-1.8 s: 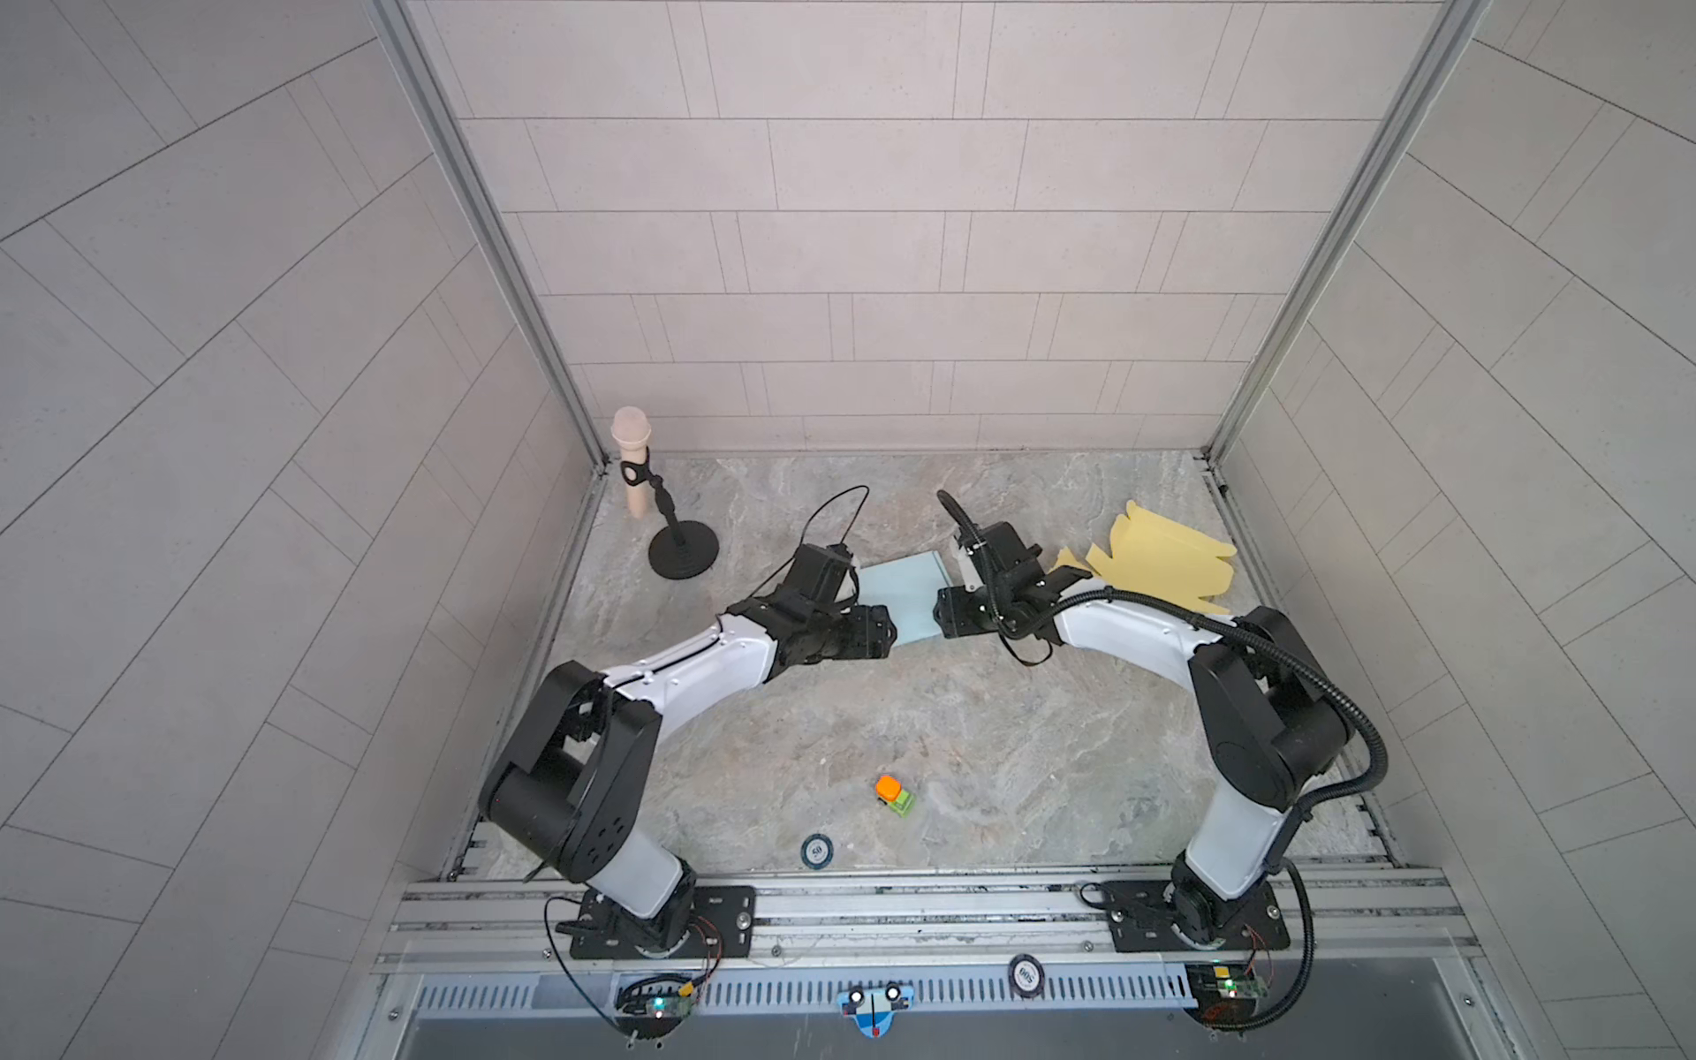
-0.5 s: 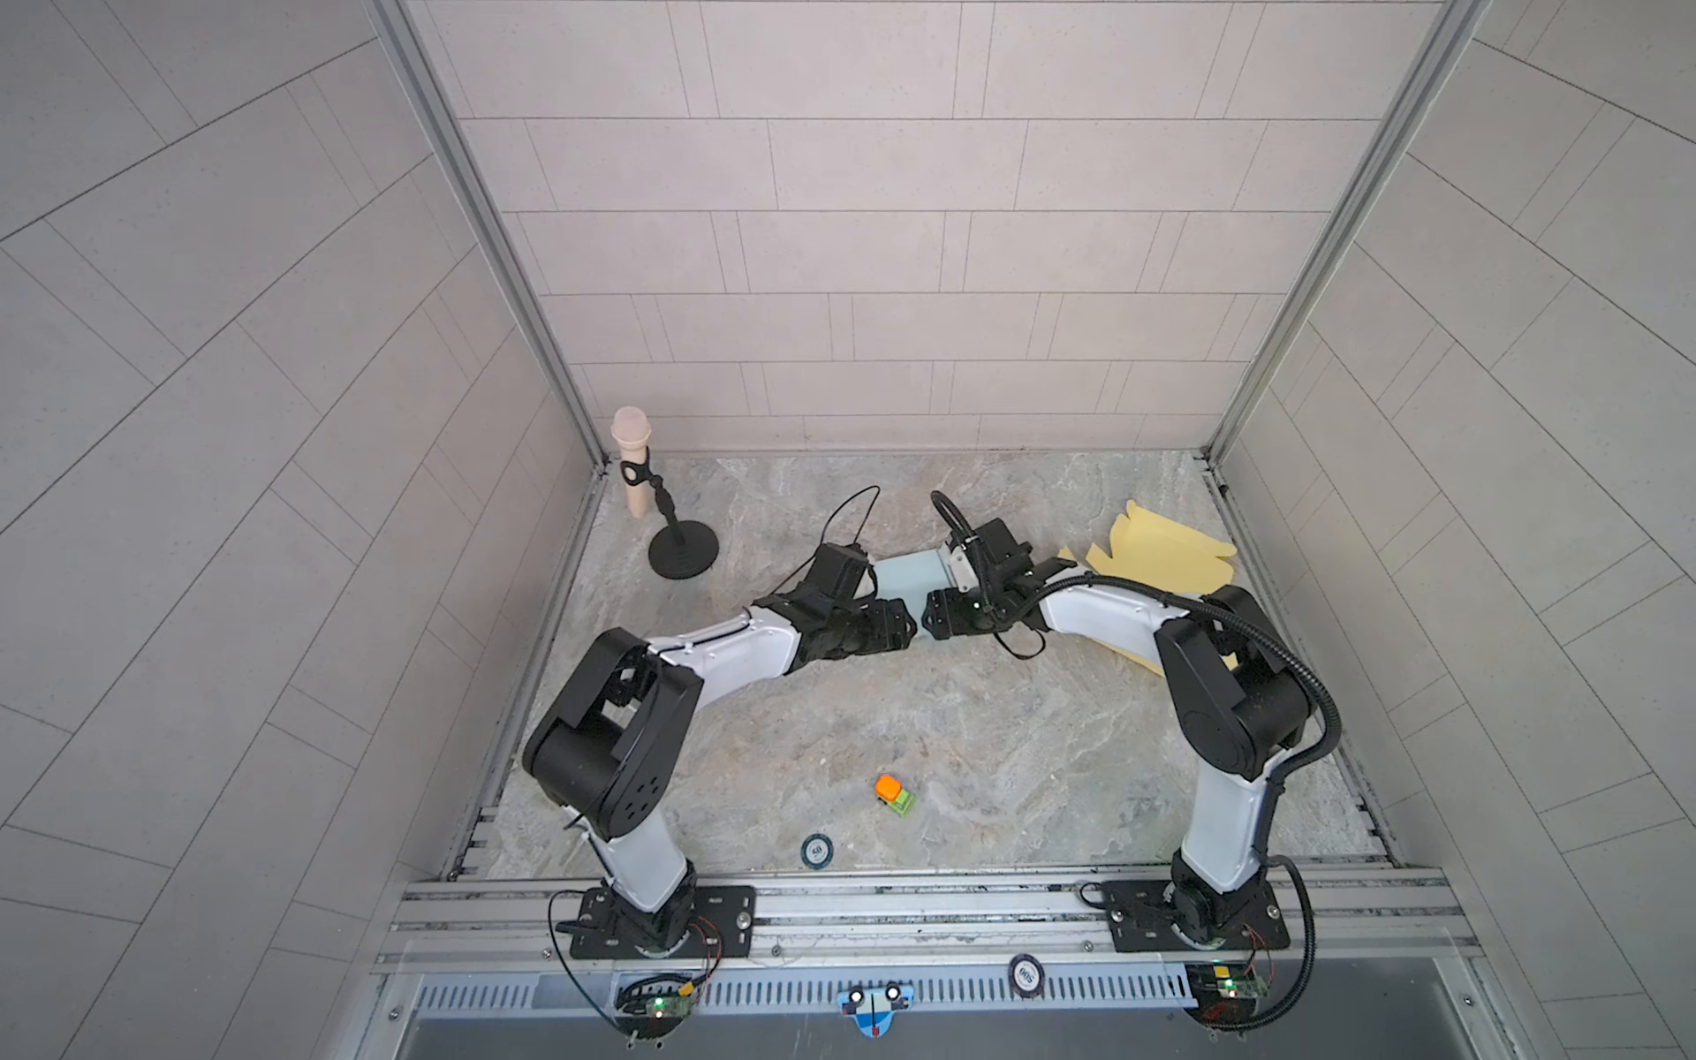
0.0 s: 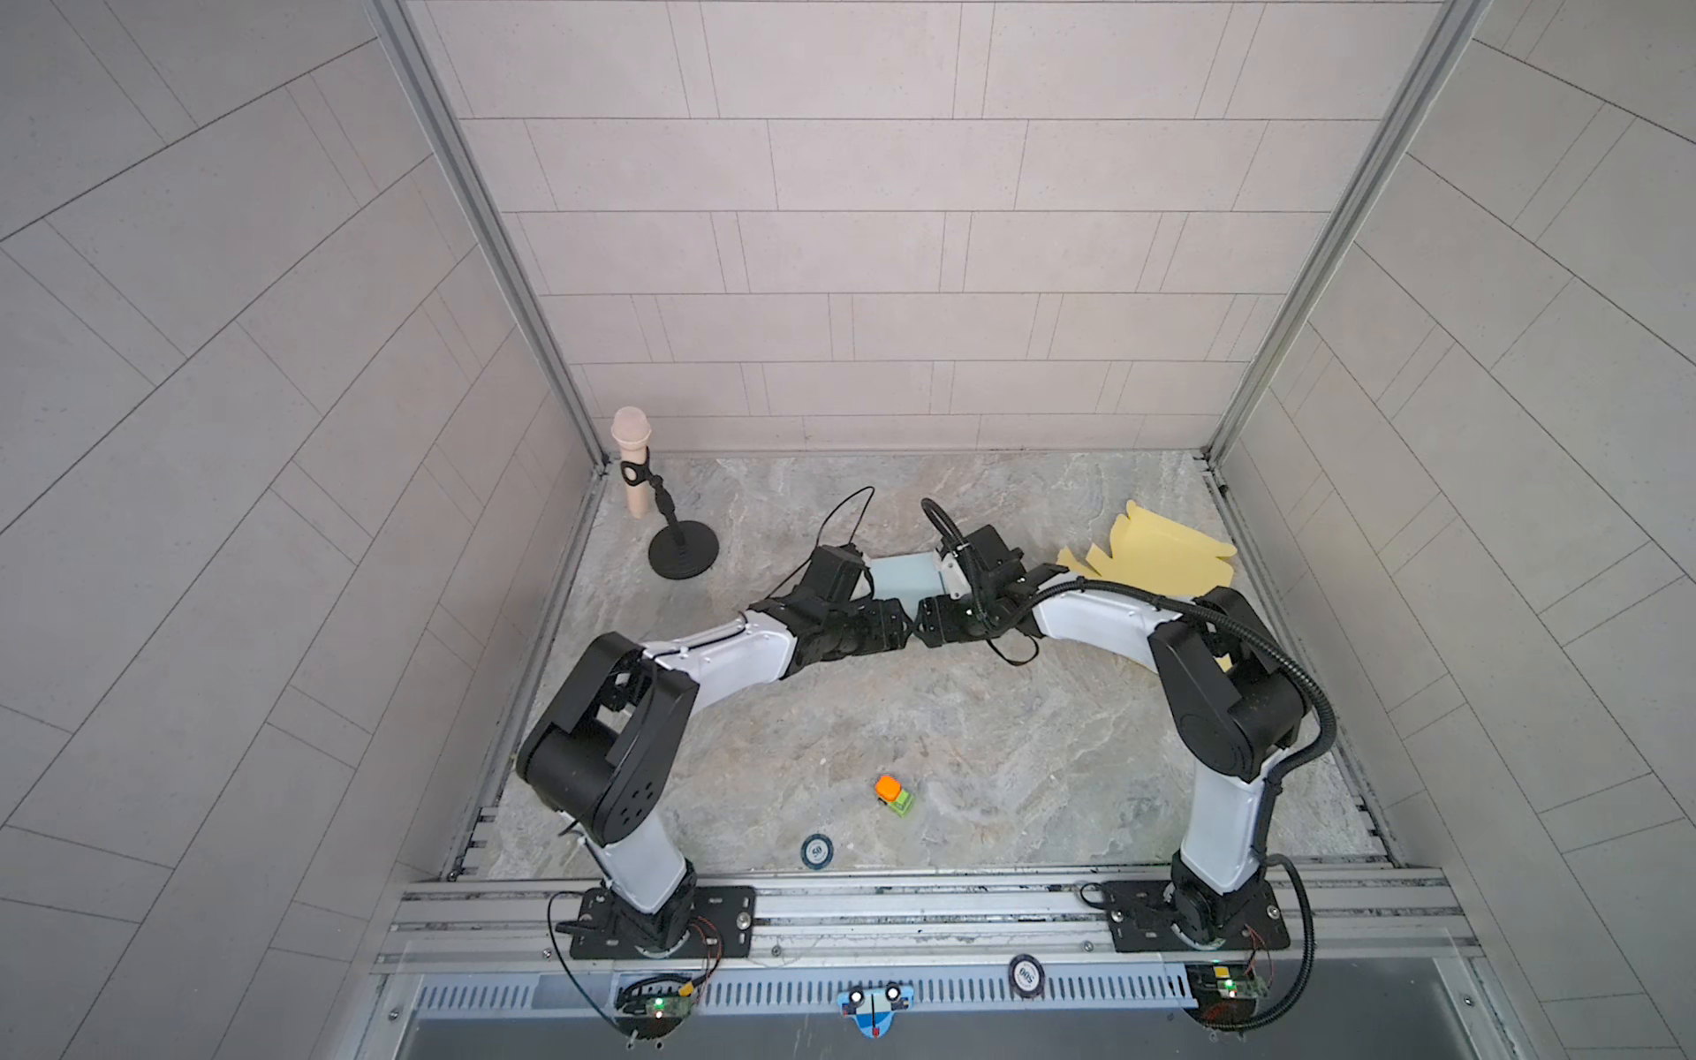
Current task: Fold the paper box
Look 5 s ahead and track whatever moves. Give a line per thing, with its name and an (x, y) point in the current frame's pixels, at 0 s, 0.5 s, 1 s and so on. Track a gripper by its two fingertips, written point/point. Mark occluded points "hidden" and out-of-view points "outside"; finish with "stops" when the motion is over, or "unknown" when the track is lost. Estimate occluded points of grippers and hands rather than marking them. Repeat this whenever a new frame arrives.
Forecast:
left gripper: (912, 620)/(909, 633) (885, 607)/(882, 620) (893, 615)/(890, 628) (889, 611)/(886, 624) (885, 607)/(882, 620) (881, 595)/(879, 609) (878, 573)/(878, 589) (879, 566)/(879, 582) (876, 572)/(876, 588) (871, 556)/(871, 571) (880, 529)/(879, 542)

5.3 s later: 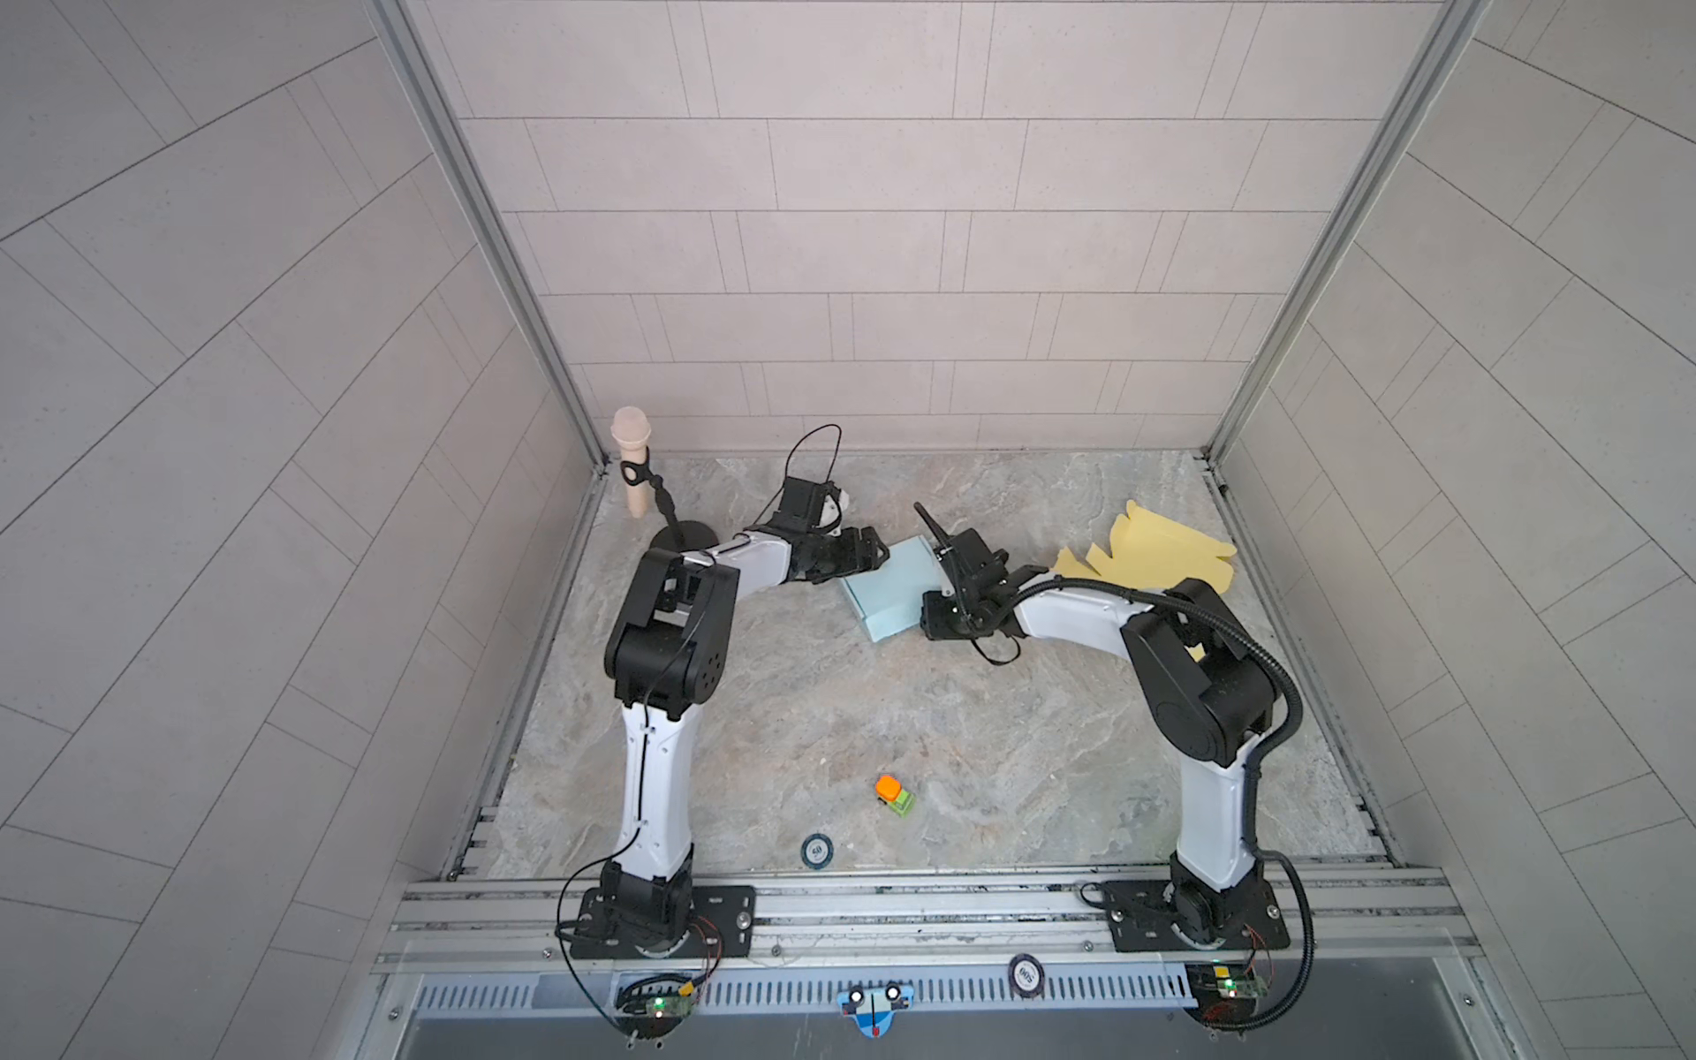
light blue paper box: (896, 586) (898, 587) (897, 590) (891, 604) (896, 625) stops
left gripper: (888, 543)/(885, 556) (887, 563)/(886, 576) (890, 585)/(887, 598) (889, 605)/(886, 618) (893, 615)/(890, 629) (894, 603)/(892, 616) (901, 583)/(901, 596) (904, 583)/(904, 596) (899, 586)/(899, 600) (896, 599)/(896, 613) (907, 637)/(907, 650)
right gripper: (920, 612)/(922, 628) (923, 609)/(925, 625) (924, 611)/(924, 627) (921, 624)/(924, 639) (931, 642)/(933, 656) (943, 613)/(946, 626) (941, 604)/(943, 617) (936, 599)/(938, 612) (943, 608)/(946, 621) (951, 629)/(954, 642) (939, 663)/(941, 676)

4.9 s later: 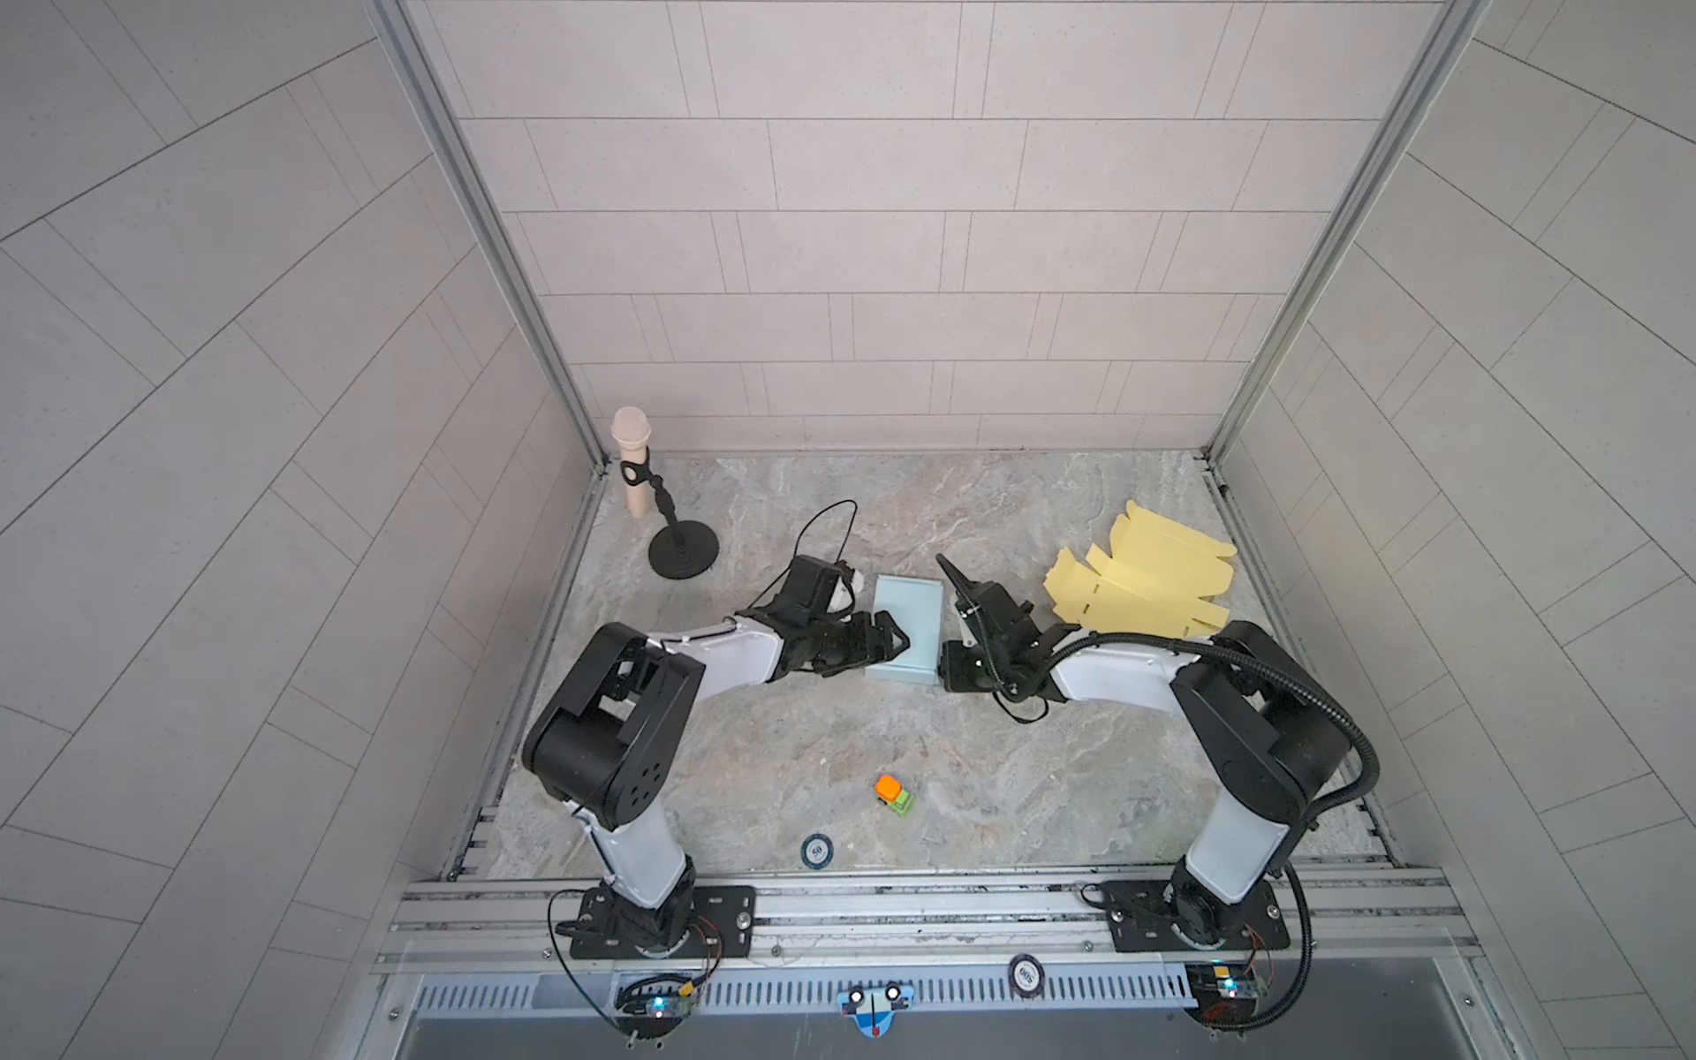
light blue paper box: (904, 625) (906, 631) (909, 632) (912, 640) (912, 638) (915, 636) (917, 633) (912, 631) (890, 599) (881, 576) (872, 562)
left gripper: (906, 633)/(906, 647) (912, 649)/(912, 662) (911, 643)/(908, 659) (898, 642)/(896, 657) (896, 655)/(893, 668) (910, 661)/(908, 674) (925, 668)/(922, 681) (898, 631)/(896, 644) (877, 583)/(874, 596) (868, 555)/(867, 568) (861, 541)/(861, 554)
right gripper: (938, 662)/(941, 676) (941, 665)/(943, 678) (937, 669)/(940, 682) (931, 657)/(935, 670) (930, 615)/(935, 628) (922, 602)/(926, 616) (914, 588)/(917, 604) (920, 596)/(922, 612) (906, 578)/(909, 594) (897, 557)/(899, 571) (890, 543)/(893, 556)

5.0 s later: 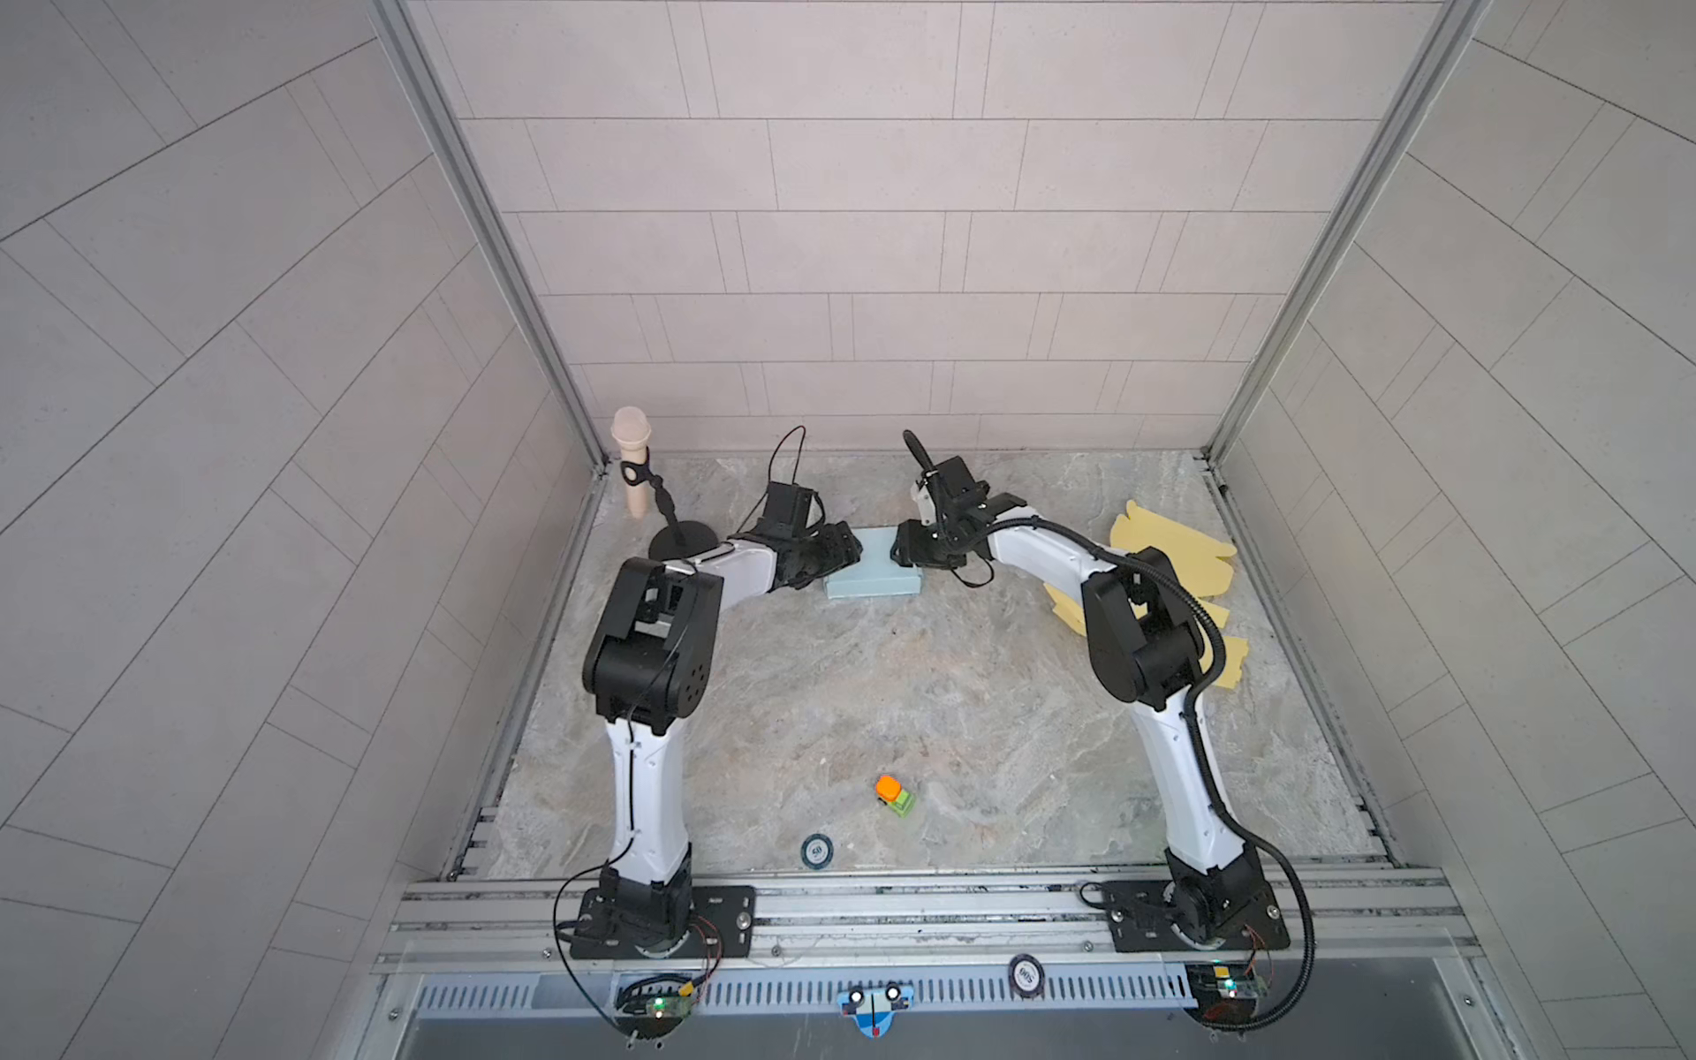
left gripper: (861, 541)/(861, 554) (856, 533)/(856, 546) (853, 527)/(853, 541) (861, 522)/(864, 535) (845, 527)/(848, 541) (862, 584)/(862, 594) (901, 641)/(901, 651) (933, 660)/(933, 668) (937, 646)/(937, 654) (941, 629)/(941, 637) (943, 607)/(943, 617)
right gripper: (890, 543)/(893, 556) (885, 533)/(888, 546) (877, 530)/(880, 543) (869, 533)/(872, 546) (888, 538)/(890, 551) (944, 566)/(949, 579) (999, 579)/(1002, 595) (1022, 574)/(1026, 590) (1031, 582)/(1037, 598) (1033, 594)/(1038, 610) (1031, 612)/(1036, 628)

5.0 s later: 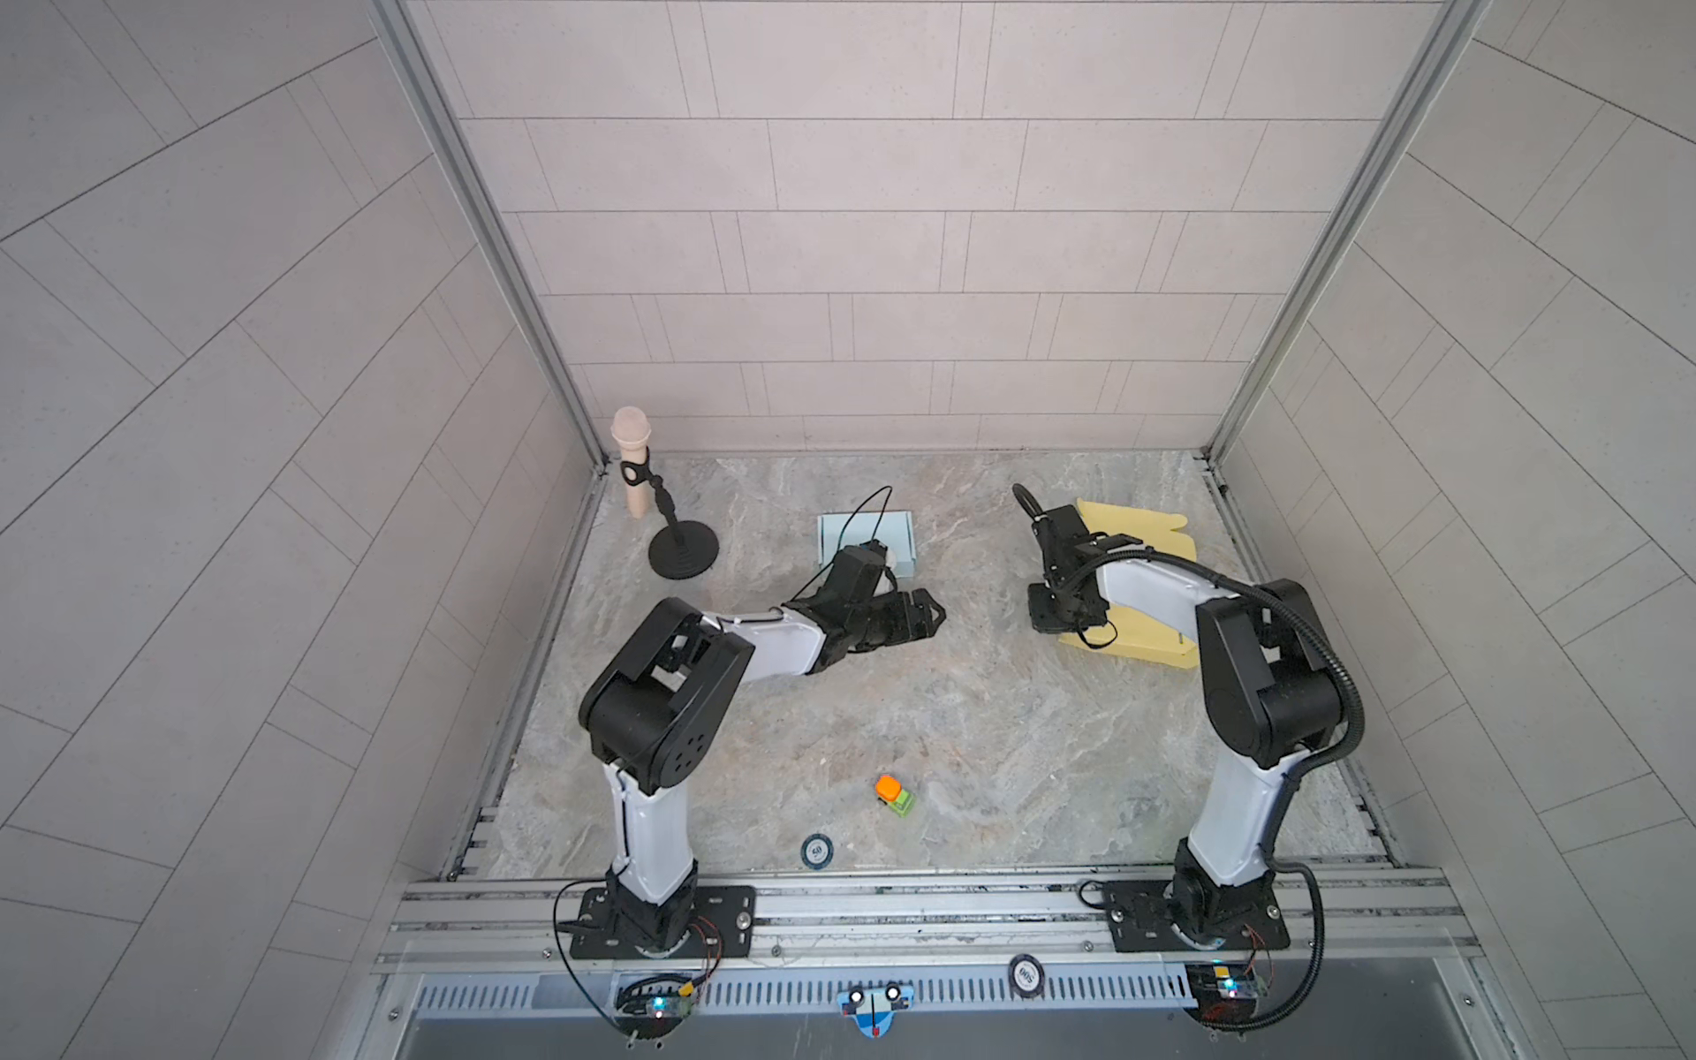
light blue paper box: (866, 546) (866, 546) (863, 534) (856, 516) stops
yellow cardboard box blank: (1132, 588) (1099, 604) (1058, 623) (1038, 632) (1019, 638) (1004, 644) (1004, 644) (997, 641) (991, 642) stops
left gripper: (943, 607)/(943, 617) (925, 574)/(925, 584) (908, 549)/(908, 560) (885, 532)/(885, 543) (869, 543)/(869, 553) (885, 584)/(885, 595) (957, 660)/(957, 670) (971, 694)/(969, 707) (985, 699)/(983, 712) (984, 658)/(981, 669) (979, 626)/(976, 637)
right gripper: (1031, 612)/(1036, 628) (1000, 638)/(1009, 654) (962, 666)/(973, 682) (938, 676)/(948, 692) (913, 685)/(924, 701) (920, 710)/(929, 726) (980, 729)/(986, 745) (1014, 718)/(1017, 731) (1041, 705)/(1044, 718) (1046, 700)/(1049, 714) (1051, 695)/(1054, 709)

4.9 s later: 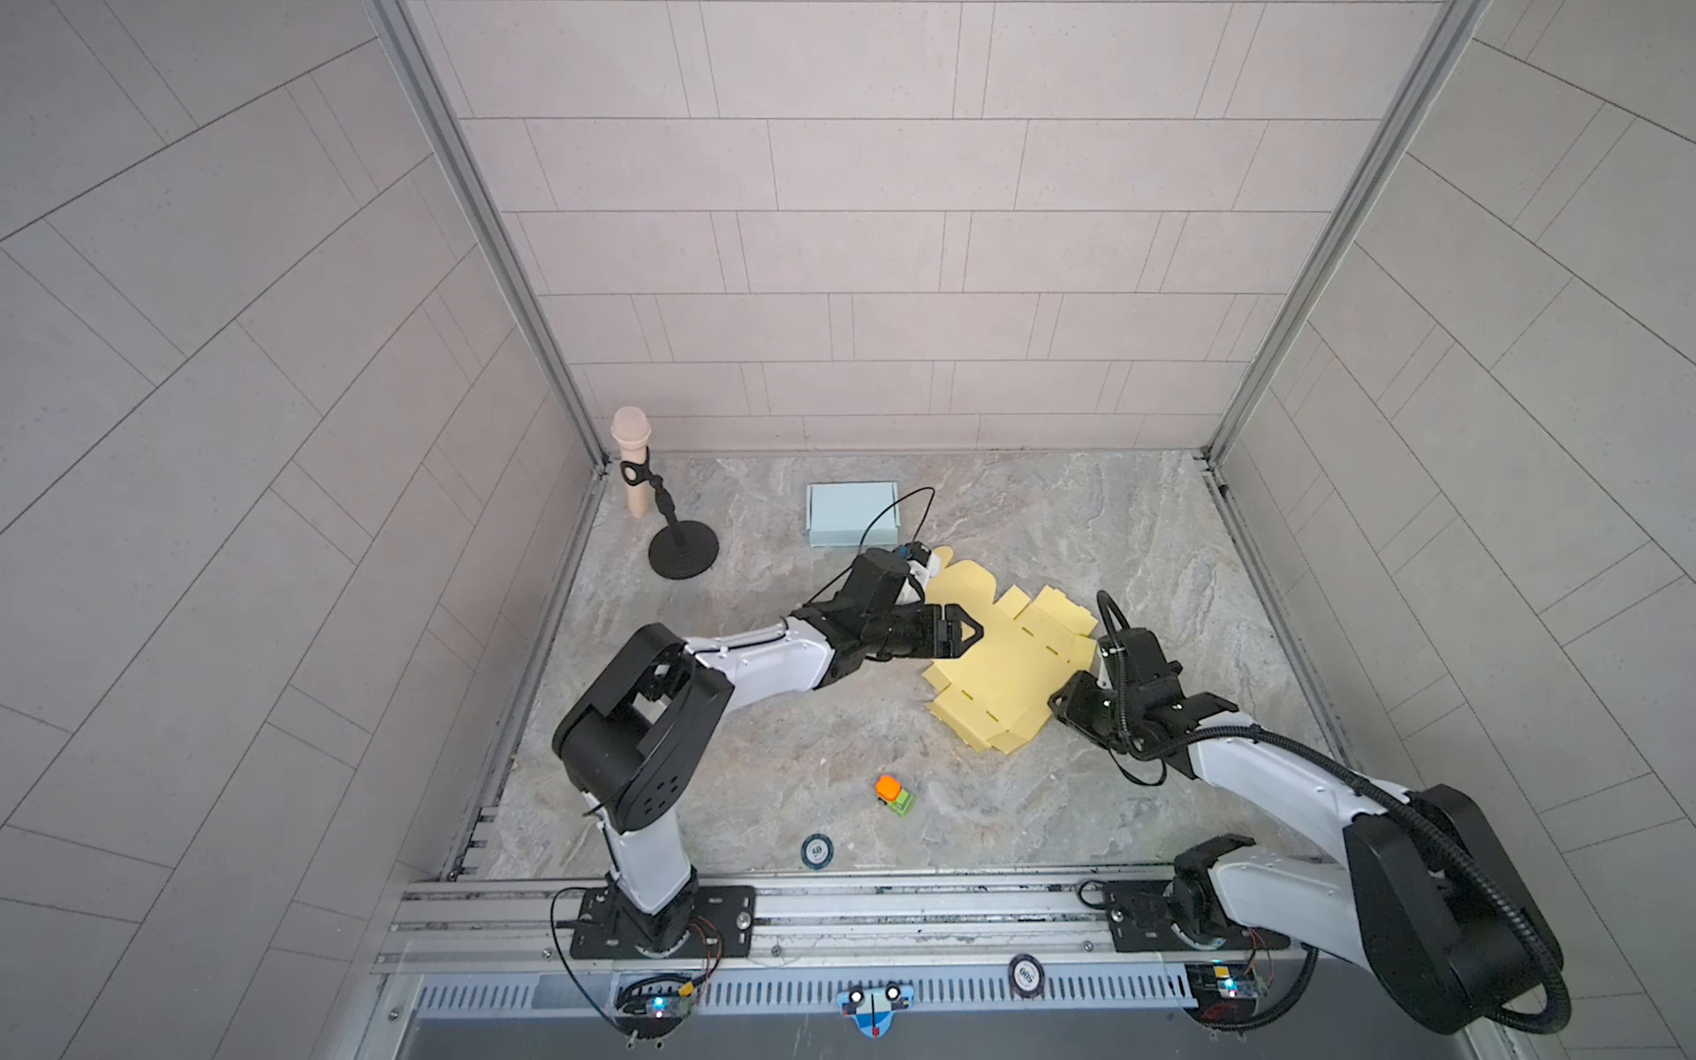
left gripper: (983, 628)/(980, 639) (962, 617)/(959, 628) (967, 660)/(965, 670) (967, 662)/(965, 673) (965, 662)/(962, 673) (960, 665)/(960, 673) (944, 612)/(944, 620) (966, 556)/(966, 564) (999, 557)/(999, 565) stops
right gripper: (1049, 697)/(1052, 710) (1057, 689)/(1060, 705) (1068, 668)/(1071, 684) (1068, 670)/(1073, 684) (1068, 676)/(1073, 689) (1079, 654)/(1082, 671) (1068, 647)/(1073, 666) (1057, 638)/(1064, 657) (1047, 636)/(1055, 655) stops

